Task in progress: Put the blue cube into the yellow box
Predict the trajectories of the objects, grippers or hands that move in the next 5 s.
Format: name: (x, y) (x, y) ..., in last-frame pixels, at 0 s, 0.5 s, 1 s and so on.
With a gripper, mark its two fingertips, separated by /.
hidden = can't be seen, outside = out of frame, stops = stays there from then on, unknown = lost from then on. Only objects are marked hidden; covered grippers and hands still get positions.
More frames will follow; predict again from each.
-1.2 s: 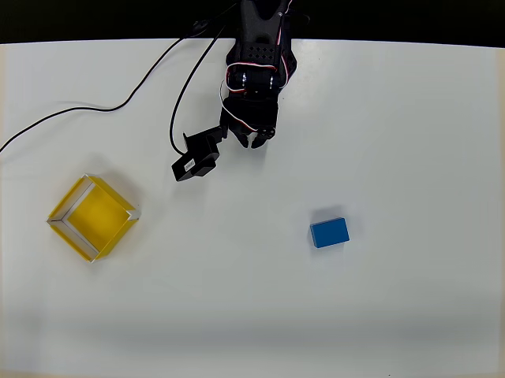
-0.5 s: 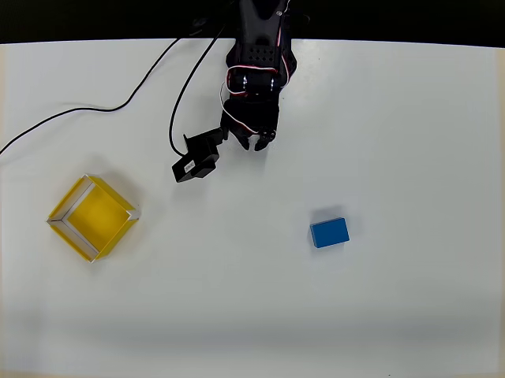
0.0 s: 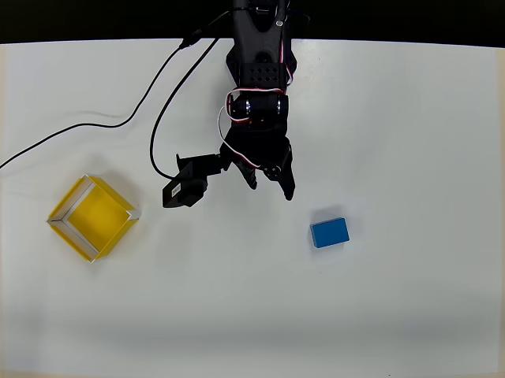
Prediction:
blue cube: (330, 232) (330, 232) (330, 232) (330, 232) (330, 232) (330, 232) hidden hidden (240, 226) (162, 220) (93, 219)
gripper: (256, 190)/(283, 199) (261, 236)/(300, 269) (293, 226)/(316, 274) (322, 222)/(345, 269) (321, 220)/(339, 267) (320, 221)/(335, 258) (322, 223)/(332, 240) (306, 226)/(318, 243) (240, 225)/(254, 241) (147, 212)/(161, 229) (82, 217)/(94, 234)

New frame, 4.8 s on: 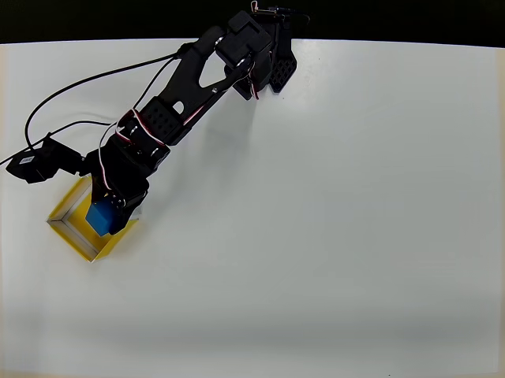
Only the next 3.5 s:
blue cube: (104, 215) (76, 225) (94, 232) (97, 224) stops
gripper: (95, 214)/(108, 231) (65, 224)/(77, 242) (54, 223)/(71, 247) (64, 220)/(82, 245) (140, 226)/(141, 227) (220, 197)/(220, 197) (244, 149)/(244, 149) (245, 146)/(245, 146)

